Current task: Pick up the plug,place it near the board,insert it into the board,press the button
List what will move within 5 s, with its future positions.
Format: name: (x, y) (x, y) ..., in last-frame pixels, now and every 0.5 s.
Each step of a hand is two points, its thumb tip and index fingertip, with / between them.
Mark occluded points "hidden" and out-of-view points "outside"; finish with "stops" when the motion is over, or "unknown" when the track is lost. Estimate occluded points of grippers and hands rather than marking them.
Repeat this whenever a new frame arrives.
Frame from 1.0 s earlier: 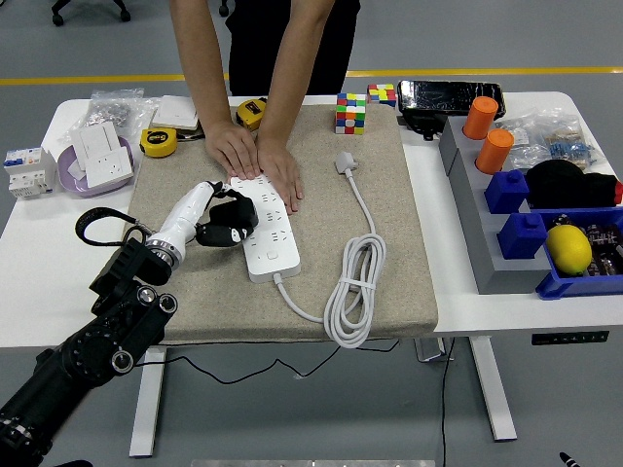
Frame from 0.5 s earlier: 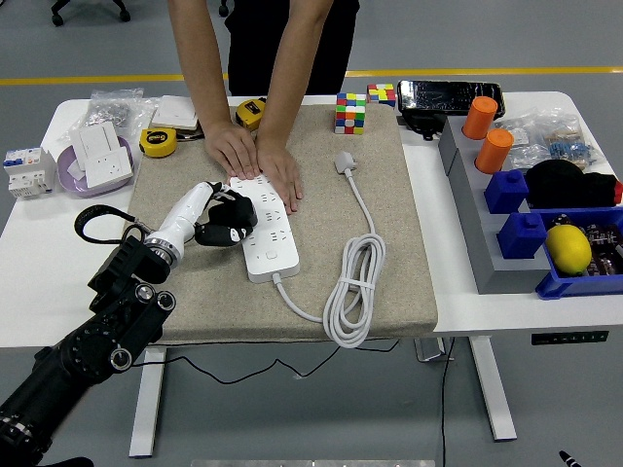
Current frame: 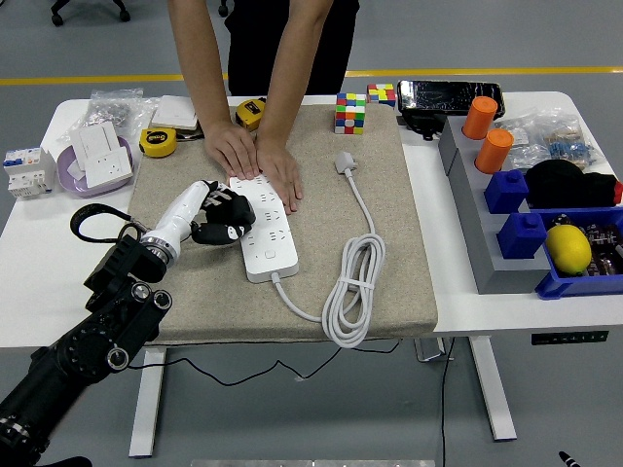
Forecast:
black power adapter plug: (230, 211) (218, 200) (201, 194) (186, 208) (189, 225) stops
left robot hand: (249, 228)/(240, 199) (238, 217)/(228, 187) (222, 209)/(210, 178) (206, 222)/(195, 194) (220, 216)/(196, 188) (196, 169)/(166, 150) (83, 125)/(107, 113) (49, 135)/(91, 129) (34, 146)/(82, 141) (44, 146)/(86, 144) (49, 147)/(89, 146)
human hand on the left: (254, 152)/(257, 174) (253, 152)/(256, 175) (251, 155)/(249, 177) (244, 160)/(229, 181) (244, 160)/(232, 185) (243, 161)/(232, 186) (240, 64)/(237, 80) outside outside outside outside
human hand on the right: (262, 173)/(288, 213) (261, 173)/(286, 213) (254, 172)/(286, 212) (237, 170)/(285, 211) (237, 169)/(284, 207) (238, 170)/(284, 205) (226, 167)/(289, 204) (269, 48)/(285, 73) outside outside outside

